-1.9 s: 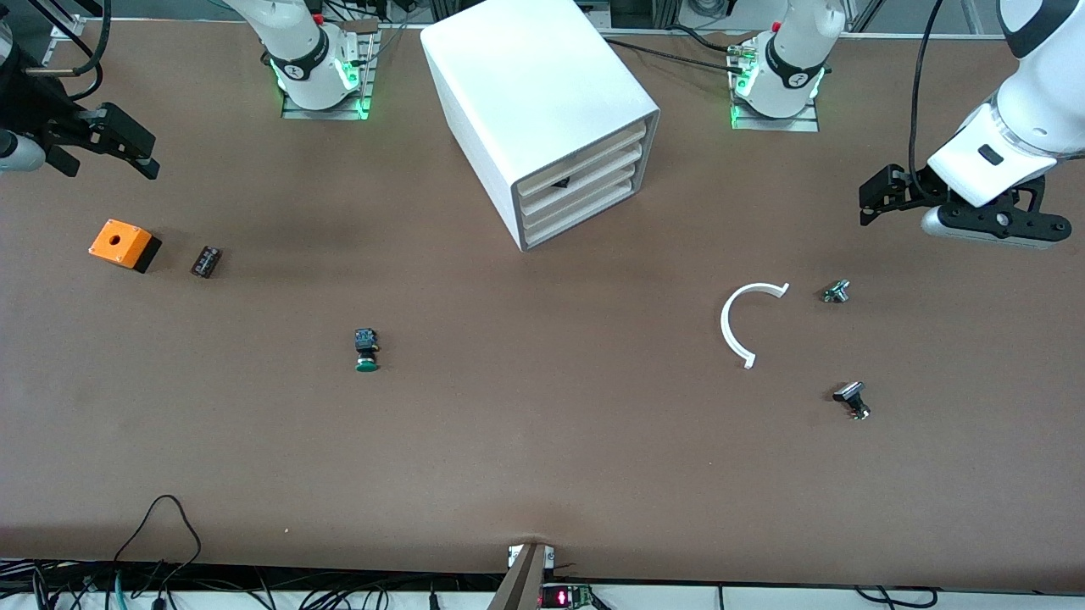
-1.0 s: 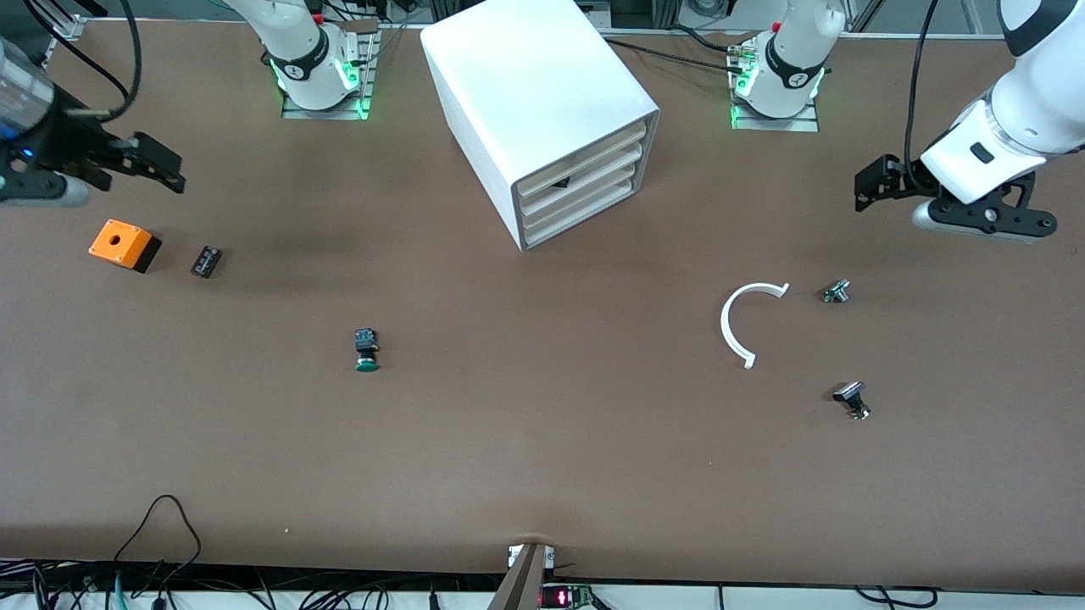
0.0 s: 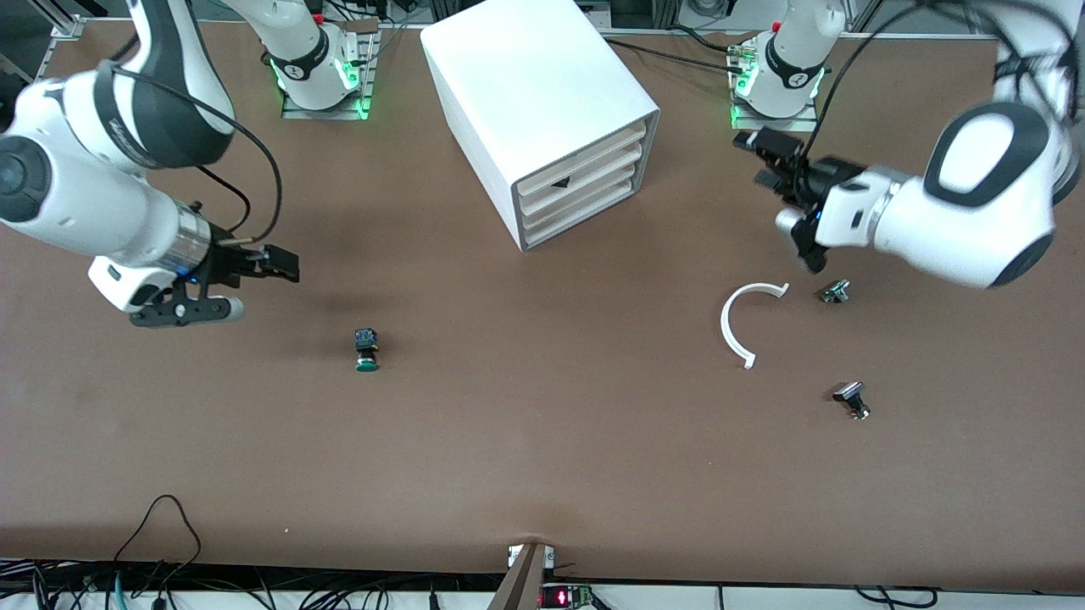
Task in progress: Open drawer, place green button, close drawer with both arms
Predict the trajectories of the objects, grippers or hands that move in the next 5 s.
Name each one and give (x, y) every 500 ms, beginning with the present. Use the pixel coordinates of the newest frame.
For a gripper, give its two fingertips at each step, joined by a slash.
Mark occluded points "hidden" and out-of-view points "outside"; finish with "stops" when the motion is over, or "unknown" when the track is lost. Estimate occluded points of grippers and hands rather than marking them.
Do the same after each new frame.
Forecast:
green push button: (366, 349) (366, 349) (366, 349) (366, 349) (366, 349) (369, 352) (376, 360) (383, 368) (408, 368) (447, 362) (501, 357)
white drawer: (549, 159) (549, 159) (549, 159) (549, 159) (549, 159) (549, 159) (549, 159) (549, 159) (560, 174) (579, 199) (593, 220)
robot's left gripper: (736, 139)/(755, 174) (719, 189)/(722, 226) (644, 213)/(649, 252) (628, 229)/(633, 256) (615, 217)/(617, 232) (596, 193)/(596, 201) (591, 190)/(592, 198) (577, 186)/(578, 190) (587, 199)/(587, 201) (615, 237)/(616, 239) (629, 257)/(630, 259)
robot's right gripper: (238, 281)/(293, 276) (281, 320)/(332, 312) (319, 333)/(364, 325) (340, 341)/(382, 333) (348, 340)/(384, 333) (357, 342)/(376, 338) (365, 350)/(384, 345) (376, 354)/(397, 351) (390, 356)/(411, 354) (436, 347)/(458, 345) (496, 344)/(518, 341)

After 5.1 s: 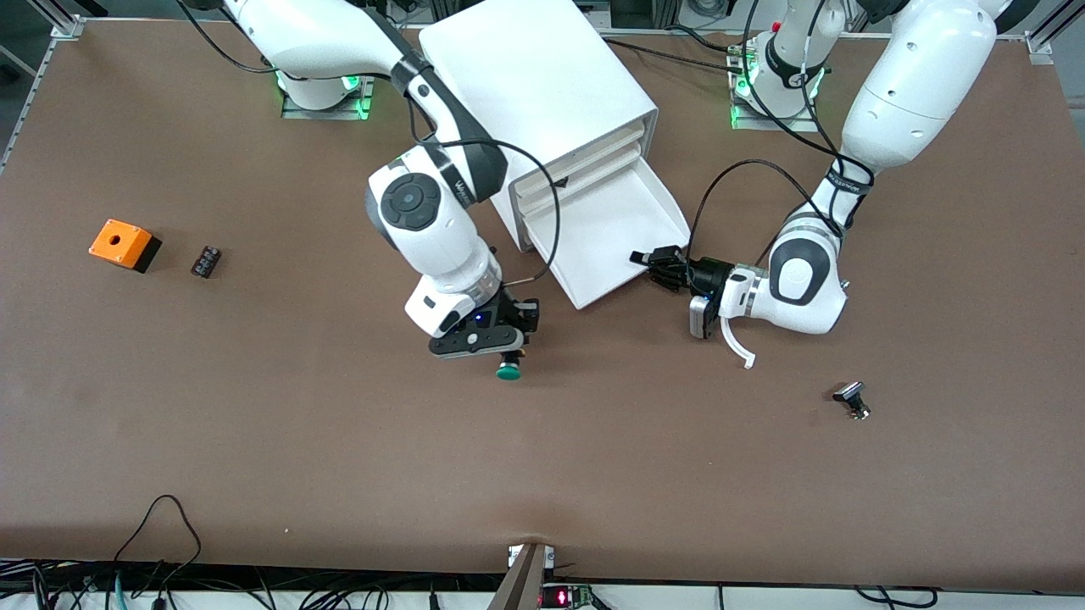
green push button: (509, 356) (557, 318) (576, 298) (594, 278) (612, 258) (612, 258) (612, 258) (612, 258) (610, 255) (592, 234) (577, 208)
white drawer: (595, 222) (597, 225) (597, 225) (597, 225) (597, 225) (597, 225) (597, 225) (597, 225) (595, 223) (577, 198) (561, 175)
robot's left gripper: (631, 258)/(631, 260) (648, 258)/(651, 276) (694, 245)/(705, 272) (733, 254)/(769, 276) (743, 264)/(787, 284) (744, 314)/(790, 329) (673, 337)/(717, 327) (635, 312)/(675, 291) (626, 301)/(664, 280) (599, 272)/(636, 251) (582, 243)/(619, 222)
robot's right gripper: (502, 342)/(524, 339) (548, 306)/(571, 303) (590, 263)/(612, 261) (597, 247)/(619, 246) (583, 242)/(630, 242) (510, 306)/(564, 309) (345, 337)/(406, 344) (229, 337)/(291, 341) (157, 289)/(221, 293) (127, 220)/(191, 225) (119, 219)/(184, 224)

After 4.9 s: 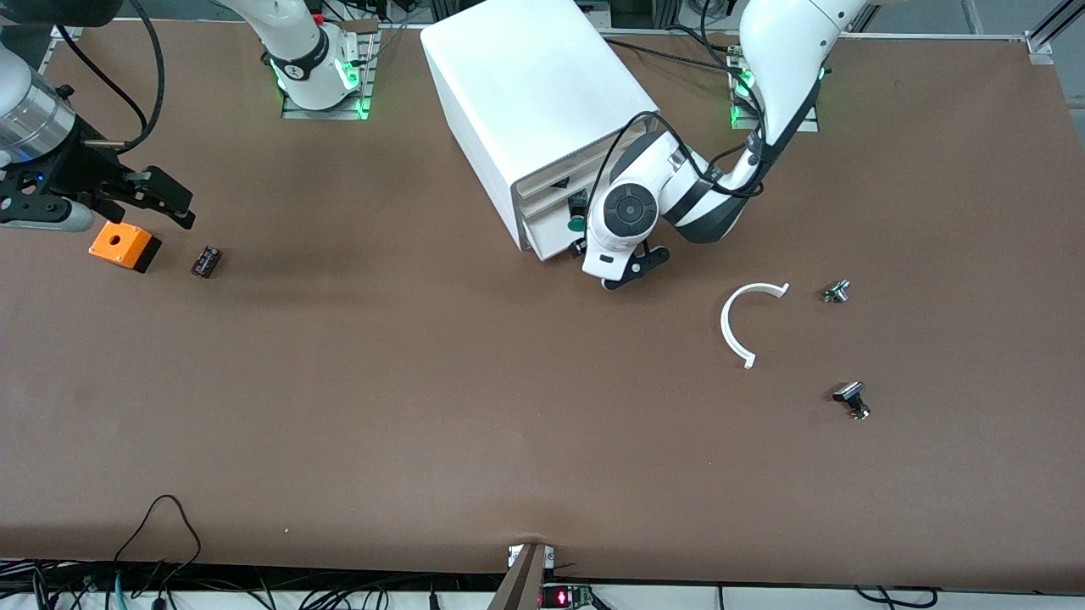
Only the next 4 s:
green push button: (578, 210) (570, 199) (565, 191) stops
white drawer: (563, 176) (555, 167) (550, 161) stops
robot's left gripper: (584, 246)/(621, 225) (572, 230)/(608, 207) (570, 226)/(606, 203) (572, 225)/(608, 202) (610, 248)/(652, 227) (673, 276)/(725, 266) (754, 272)/(814, 275) (858, 240)/(928, 249) (879, 232)/(946, 238)
robot's right gripper: (123, 218)/(188, 223) (107, 225)/(173, 232) (125, 224)/(193, 228) (113, 213)/(180, 217) (102, 209)/(171, 214) (96, 206)/(166, 210) stops

